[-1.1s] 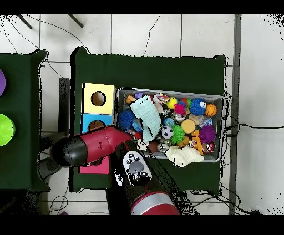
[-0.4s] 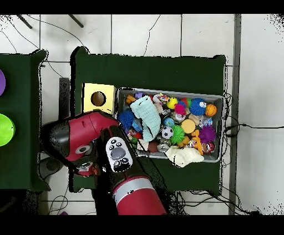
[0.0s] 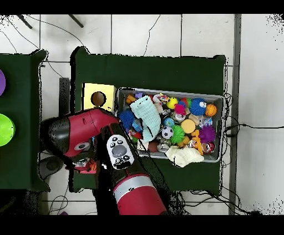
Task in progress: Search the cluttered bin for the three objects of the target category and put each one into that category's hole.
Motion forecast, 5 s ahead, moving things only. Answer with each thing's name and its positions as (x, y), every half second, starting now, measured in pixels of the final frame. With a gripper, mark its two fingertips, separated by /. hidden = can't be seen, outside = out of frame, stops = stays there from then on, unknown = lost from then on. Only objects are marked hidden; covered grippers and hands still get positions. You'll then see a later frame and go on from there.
gripper: (90, 167)/(91, 164) (87, 159)/(88, 157) (89, 151)/(89, 149) (103, 151)/(103, 149) (106, 157)/(106, 155) (105, 169)/(105, 167) (101, 173)/(101, 171) (91, 171)/(91, 169) (83, 166)/(84, 164) (82, 165)/(82, 163) (84, 168)/(85, 166)

